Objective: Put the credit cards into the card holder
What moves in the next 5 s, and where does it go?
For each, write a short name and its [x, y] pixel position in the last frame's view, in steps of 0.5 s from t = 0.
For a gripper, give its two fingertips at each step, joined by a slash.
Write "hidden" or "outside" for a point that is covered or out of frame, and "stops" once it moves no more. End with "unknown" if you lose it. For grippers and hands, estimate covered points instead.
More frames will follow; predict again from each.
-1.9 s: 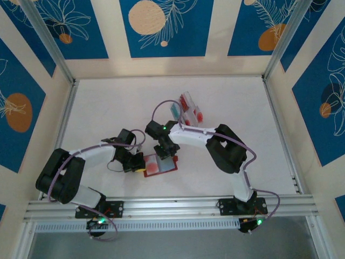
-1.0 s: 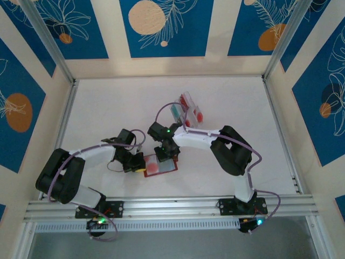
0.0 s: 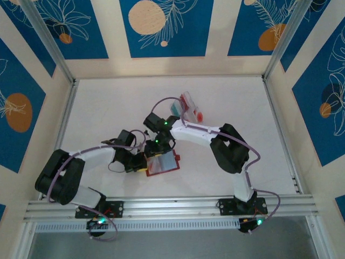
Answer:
robot's left gripper: [147, 169]/[147, 169] [145, 165]/[145, 165] [144, 165]/[144, 165] [146, 167]/[146, 167] [146, 167]/[146, 167] [146, 167]/[146, 167] [146, 167]/[146, 167] [146, 167]/[146, 167] [136, 159]/[136, 159] [136, 154]/[137, 154] [140, 154]/[140, 154]
robot's right gripper: [148, 157]/[154, 156] [145, 148]/[150, 147] [166, 158]/[171, 157] [167, 165]/[174, 164] [170, 167]/[177, 166] [170, 169]/[177, 168] [168, 165]/[175, 164] [155, 162]/[161, 161] [145, 161]/[151, 160] [171, 121]/[177, 121] [199, 111]/[206, 111]

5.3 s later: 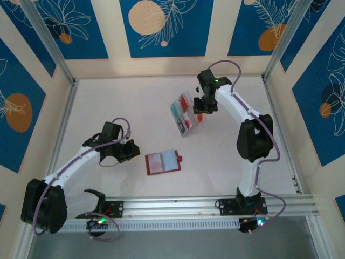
white card with red circles: [198, 114] [197, 113] [194, 112] [182, 121] [170, 152] [161, 155] [162, 158] [163, 158] [163, 160] [164, 162] [163, 163]
robot's left gripper: [140, 154]/[140, 154] [140, 155]/[141, 155] [140, 155]/[140, 155] [156, 158]/[156, 158] [156, 163]/[156, 163] [154, 165]/[154, 165] stops
robot's right gripper: [197, 113]/[202, 113] [198, 113]/[199, 113] [197, 107]/[198, 107] [185, 124]/[185, 124] [173, 151]/[173, 151] [164, 152]/[164, 152] [166, 155]/[166, 155] [167, 156]/[167, 156] [167, 158]/[167, 158] [168, 161]/[168, 161] [168, 162]/[168, 162]

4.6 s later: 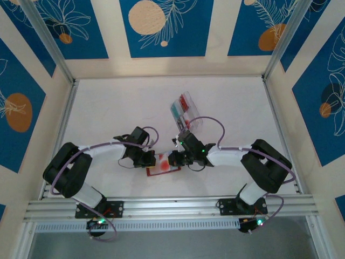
white card with red circles: [164, 162] [163, 163] [160, 164] [157, 165] [156, 165] [155, 165] stops
robot's left gripper: [154, 165]/[154, 165] [154, 166]/[154, 166] [153, 166]/[153, 166] [152, 167]/[152, 167] [147, 162]/[147, 162] [145, 167]/[145, 167] [142, 168]/[142, 168] [143, 169]/[143, 169] [143, 169]/[143, 169] [146, 169]/[146, 169] [146, 169]/[146, 169]
robot's right gripper: [169, 162]/[169, 162] [167, 162]/[167, 162] [165, 163]/[165, 163] [162, 163]/[162, 163] [162, 163]/[162, 163] [160, 164]/[160, 164] [160, 164]/[160, 164] [158, 164]/[158, 164] [155, 165]/[155, 165] [158, 164]/[163, 164] [166, 159]/[169, 158]

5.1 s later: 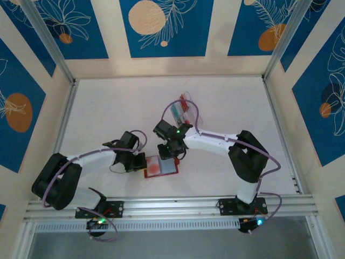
robot's right gripper: [164, 156]/[168, 155] [166, 158]/[170, 156] [167, 158]/[167, 158] [164, 158]/[166, 157] [164, 157]/[168, 155] [166, 159]/[171, 156] [165, 160]/[168, 159] [165, 160]/[165, 160] [158, 161]/[161, 160] [151, 156]/[158, 154] [163, 158]/[168, 157]

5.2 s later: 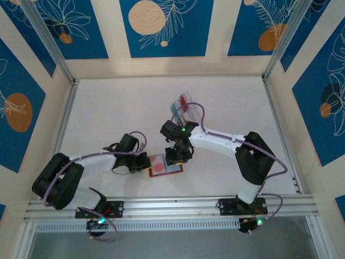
robot's right gripper: [171, 165]/[177, 164] [171, 168]/[177, 167] [168, 170]/[175, 169] [156, 166]/[162, 165] [148, 166]/[154, 166] [160, 155]/[163, 155] [170, 153]/[175, 152] [170, 154]/[175, 153] [172, 155]/[172, 155] [174, 151]/[174, 151] [164, 154]/[167, 153]

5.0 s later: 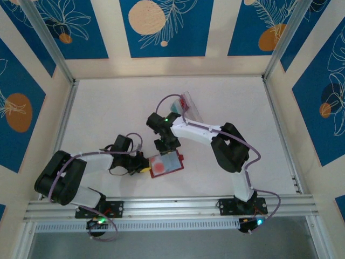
robot's left gripper: [150, 168]/[150, 168] [150, 168]/[150, 168] [151, 168]/[151, 168] [146, 169]/[146, 169] [145, 160]/[145, 160] stops
robot's right gripper: [165, 154]/[167, 153] [156, 159]/[161, 158] [157, 160]/[159, 159] [174, 157]/[178, 157] [185, 128]/[193, 126] [188, 115]/[196, 113] [186, 119]/[193, 116] [189, 118]/[194, 115] [191, 116]/[193, 114] [191, 115]/[191, 115] [187, 112]/[187, 112]

